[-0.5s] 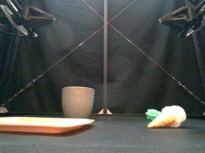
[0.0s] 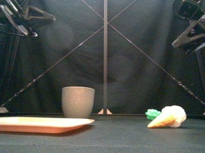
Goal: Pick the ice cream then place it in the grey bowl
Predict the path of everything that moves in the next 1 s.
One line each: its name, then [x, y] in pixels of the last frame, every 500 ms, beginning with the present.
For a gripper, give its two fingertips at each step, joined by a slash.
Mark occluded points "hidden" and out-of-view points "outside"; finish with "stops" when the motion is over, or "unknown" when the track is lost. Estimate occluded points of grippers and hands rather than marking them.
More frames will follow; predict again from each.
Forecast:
right gripper: [172, 44]/[174, 47] [187, 59]/[173, 71] [186, 93]/[171, 101]

